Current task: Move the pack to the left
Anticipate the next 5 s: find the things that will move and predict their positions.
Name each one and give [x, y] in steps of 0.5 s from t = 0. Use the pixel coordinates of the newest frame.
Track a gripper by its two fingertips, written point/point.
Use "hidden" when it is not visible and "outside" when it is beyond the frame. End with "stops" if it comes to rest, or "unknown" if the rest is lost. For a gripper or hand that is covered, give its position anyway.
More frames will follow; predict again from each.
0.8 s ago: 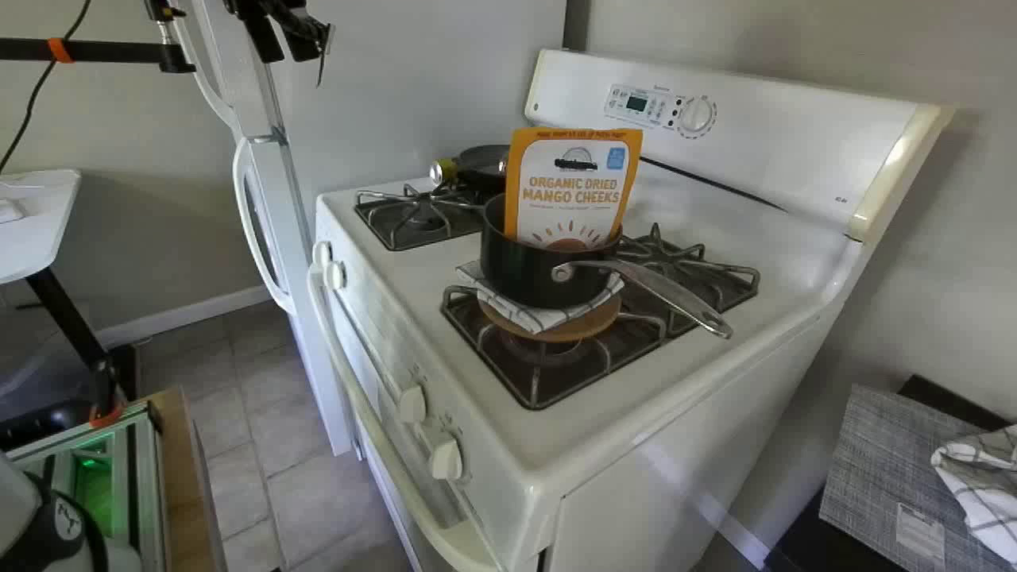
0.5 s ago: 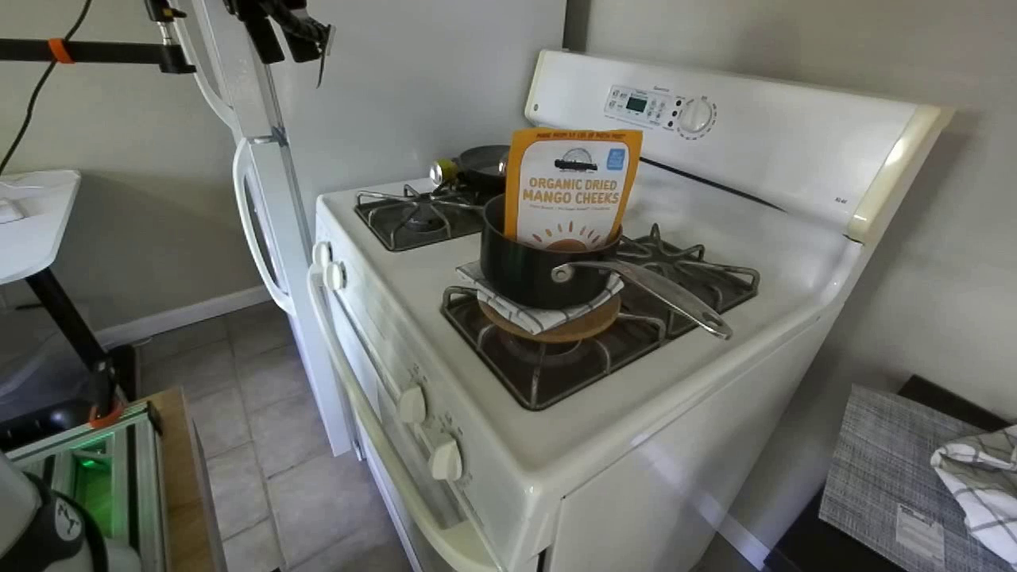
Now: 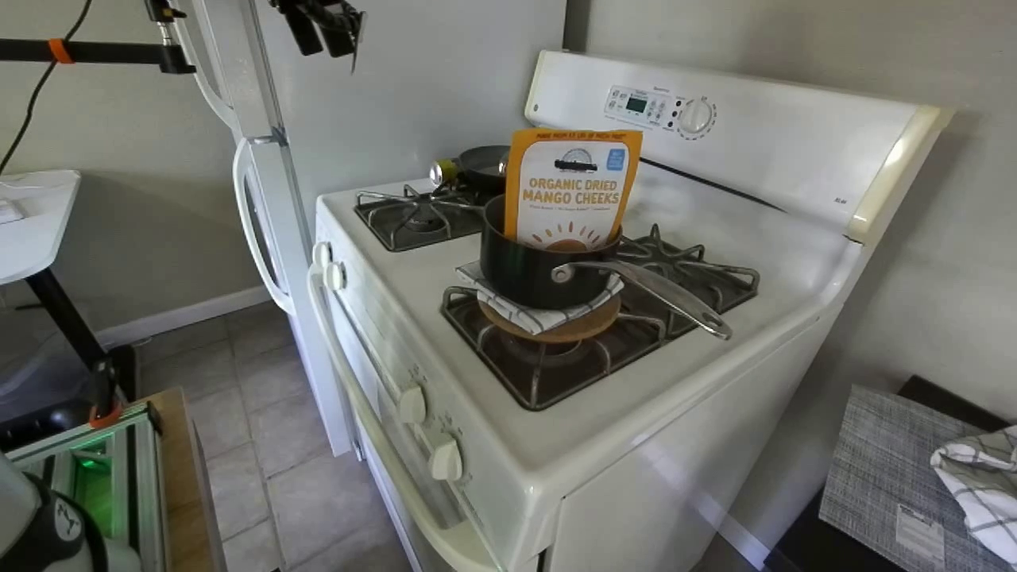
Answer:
orange and white dried mango pouch: [567, 207] [567, 207] [567, 207] [567, 207] [566, 206] [563, 204] [561, 203] [559, 161] [497, 54] [340, 34] [341, 43]
gripper: [349, 57]/[319, 57] [487, 57]/[461, 55] [594, 41]/[559, 44] [601, 108]/[571, 98] [552, 175]/[535, 148] [566, 178]/[555, 159] [557, 179]/[556, 178] [557, 136]/[557, 136] [503, 1]/[503, 1] outside outside

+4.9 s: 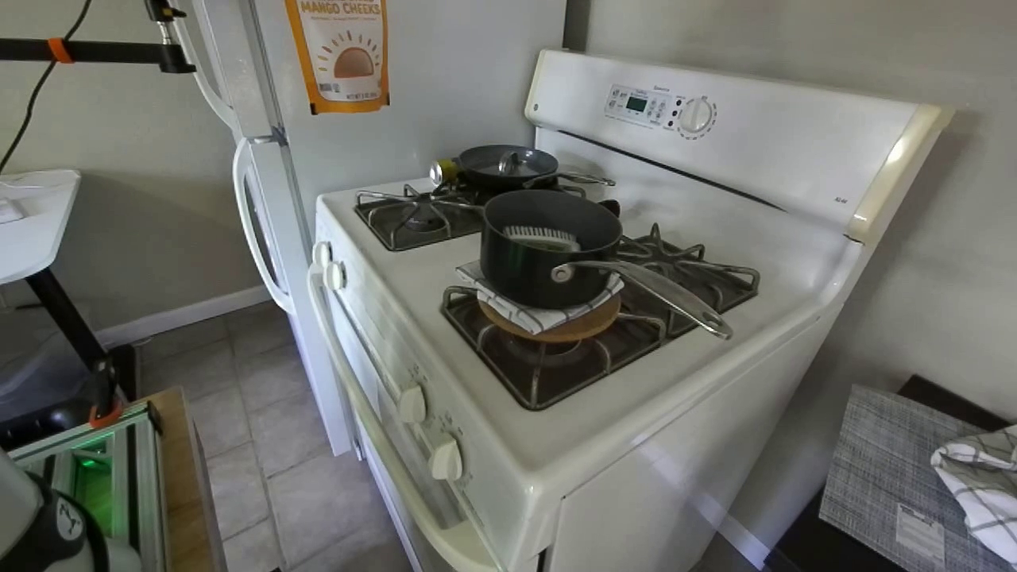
orange and white dried mango pouch: [342, 37] [336, 82] [337, 104] [336, 110] [340, 114] [352, 119] [366, 137] [365, 146] [367, 130] [354, 139] [364, 147]
gripper: outside [340, 42]/[340, 42] [331, 82]/[331, 82] [332, 87]/[332, 87] [339, 85]/[339, 85] [349, 99]/[349, 99] [361, 119]/[361, 119] [361, 132]/[361, 121] [363, 107]/[365, 89] [354, 117]/[356, 109] [371, 129]/[371, 127]

